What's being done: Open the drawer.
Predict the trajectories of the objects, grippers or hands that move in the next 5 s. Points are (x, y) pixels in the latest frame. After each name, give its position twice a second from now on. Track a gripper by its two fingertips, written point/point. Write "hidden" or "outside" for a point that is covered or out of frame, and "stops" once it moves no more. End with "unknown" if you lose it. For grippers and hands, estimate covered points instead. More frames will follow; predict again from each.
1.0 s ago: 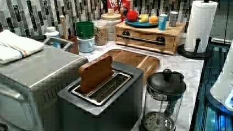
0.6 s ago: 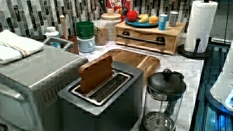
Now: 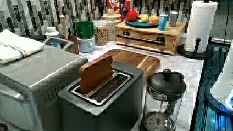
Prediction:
black robot gripper: (102, 16)/(121, 14) (111, 19)/(125, 16) (117, 23)/(128, 19) (121, 25)/(130, 20) (122, 27)/(130, 21) (130, 31)/(138, 25) (131, 37)/(141, 32) (128, 40)/(137, 34) (129, 42)/(137, 35) (130, 45)/(138, 38) (130, 48)/(140, 41)

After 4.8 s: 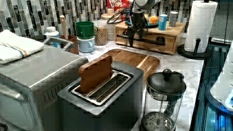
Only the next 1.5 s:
wooden drawer with black handle: (148, 37) (147, 38) (144, 41) (138, 46)
black robot gripper: (131, 47)/(141, 40) (128, 49)/(138, 43) (122, 53)/(133, 47) (111, 59)/(124, 54)

